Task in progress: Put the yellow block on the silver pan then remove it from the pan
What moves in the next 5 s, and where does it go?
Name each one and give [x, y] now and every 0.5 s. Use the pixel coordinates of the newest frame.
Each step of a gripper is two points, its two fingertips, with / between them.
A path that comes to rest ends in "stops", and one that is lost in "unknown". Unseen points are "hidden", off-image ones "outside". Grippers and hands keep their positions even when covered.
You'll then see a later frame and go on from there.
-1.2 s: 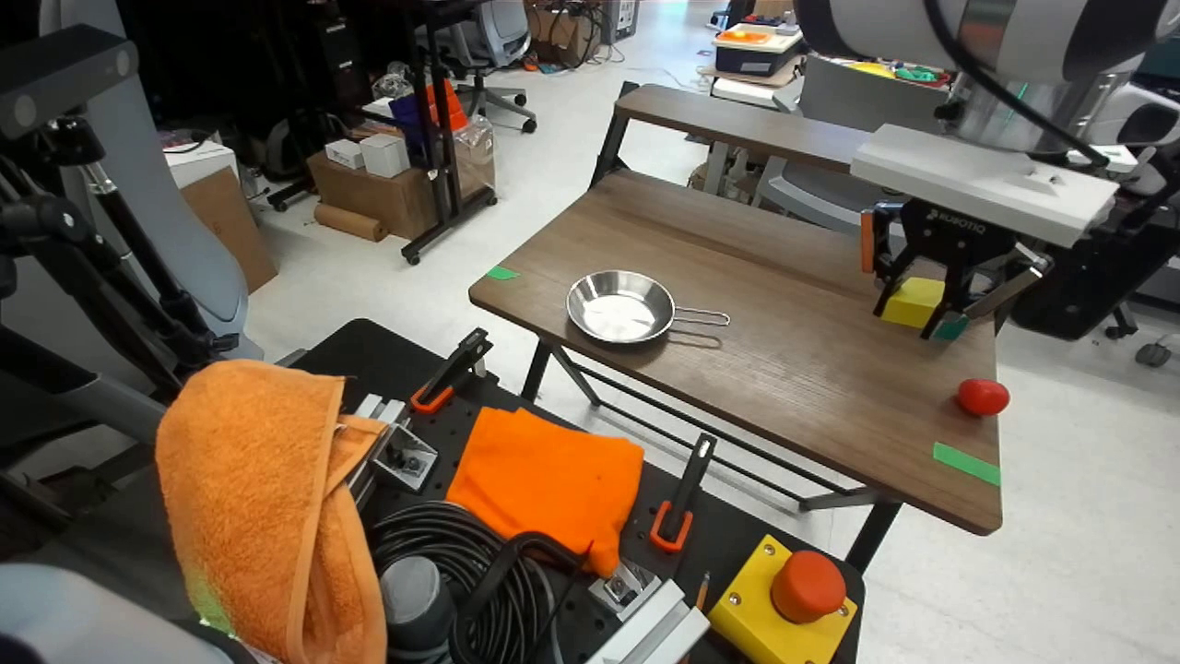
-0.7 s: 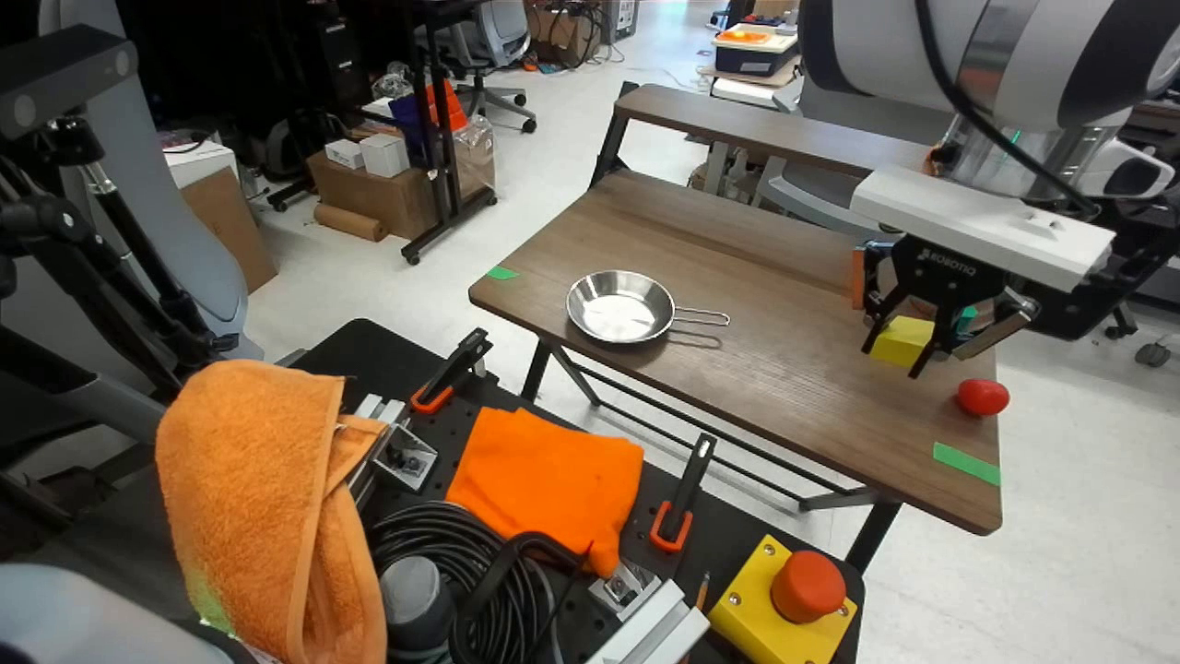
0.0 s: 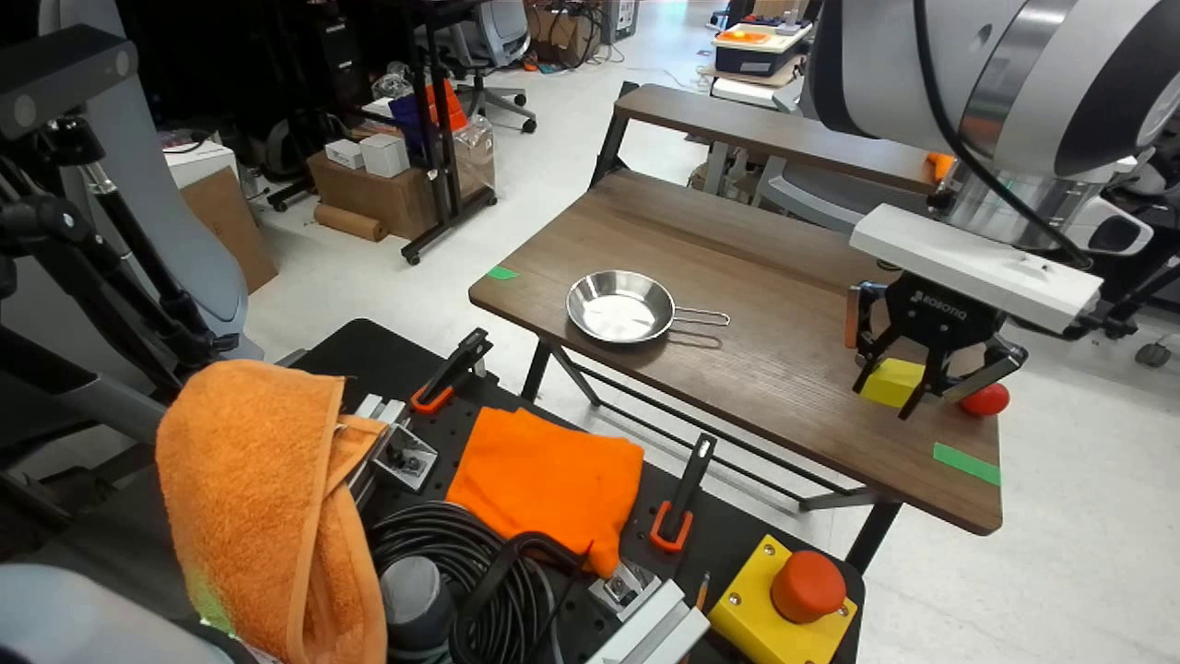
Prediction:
yellow block: [891, 384] [903, 415] [903, 425] [913, 433] [920, 422] [926, 403] [931, 383] [934, 382] [935, 388] stops
gripper: [899, 413]/[860, 391] [910, 446]/[872, 422] [912, 454]/[874, 429] [917, 474]/[877, 449] [956, 415]/[916, 395] [948, 392]/[909, 374] [939, 405]/[900, 388] [943, 411]/[905, 394] [942, 414]/[904, 398] [955, 418]/[894, 393] [974, 417]/[886, 383]

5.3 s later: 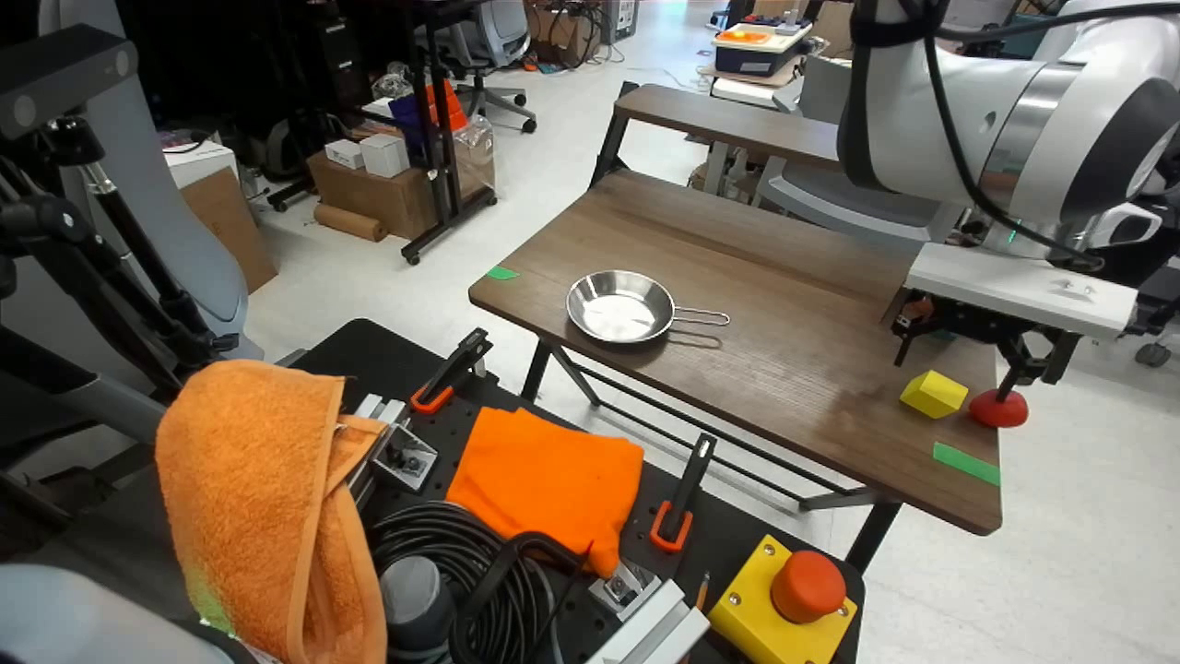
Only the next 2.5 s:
gripper: [991, 395]/[900, 364] [1017, 351]/[916, 324] [970, 316]/[868, 294] [867, 279]/[777, 252] [818, 243]/[731, 214] [795, 198]/[702, 182]

